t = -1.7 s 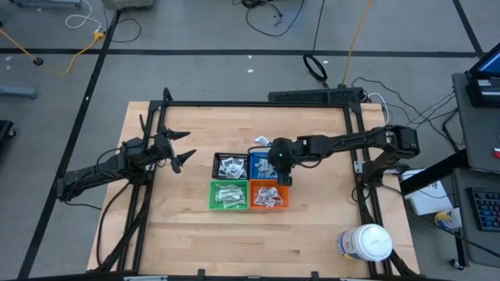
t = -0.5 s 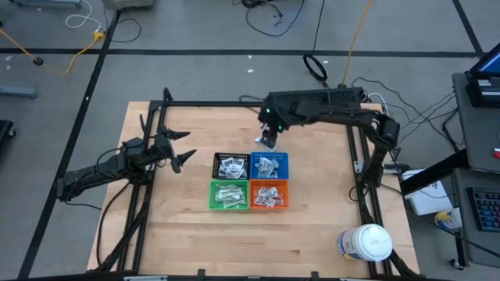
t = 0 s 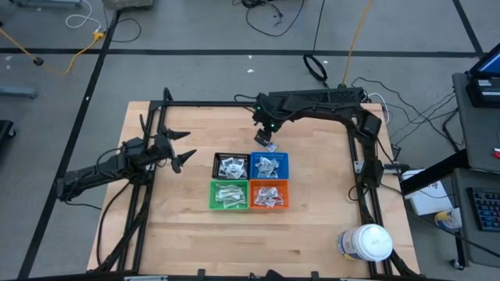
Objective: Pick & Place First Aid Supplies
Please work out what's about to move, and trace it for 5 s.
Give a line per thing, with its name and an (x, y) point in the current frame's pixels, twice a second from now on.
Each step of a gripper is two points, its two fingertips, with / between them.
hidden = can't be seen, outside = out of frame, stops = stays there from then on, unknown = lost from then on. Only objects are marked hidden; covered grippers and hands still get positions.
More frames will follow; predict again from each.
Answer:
white first aid packet: (262, 141) hidden hidden hidden hidden hidden (268, 161) (266, 165) stops
robot's right gripper: (258, 133)/(263, 127) (257, 142)/(261, 134) (258, 141)/(260, 137) (260, 140)/(260, 140) (263, 129)/(263, 129) (265, 140)/(265, 140) (268, 158)/(268, 158) (264, 162)/(264, 161) (267, 170)/(267, 162) (271, 161)/(271, 153) (272, 158)/(272, 150)

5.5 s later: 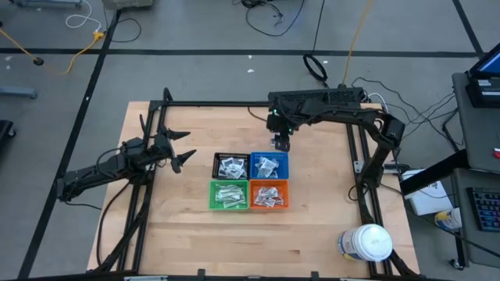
white first aid packet: (276, 141) (276, 141) (276, 141) hidden hidden hidden (266, 163) hidden hidden hidden (267, 165)
robot's right gripper: (272, 138)/(273, 130) (272, 136)/(273, 128) (273, 141)/(274, 135) (274, 138)/(274, 138) (276, 124)/(276, 124) (271, 142)/(271, 142) (266, 158)/(266, 158) (263, 162)/(263, 161) (263, 168)/(264, 161) (258, 148)/(262, 138) (285, 118)/(290, 109)

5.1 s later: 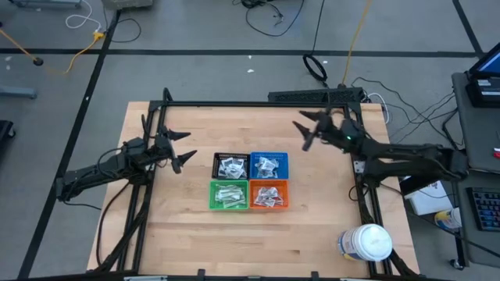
robot's right gripper: (293, 117)/(299, 108) (312, 129)/(319, 120) (314, 135)/(320, 127) (318, 137)/(324, 130) stops

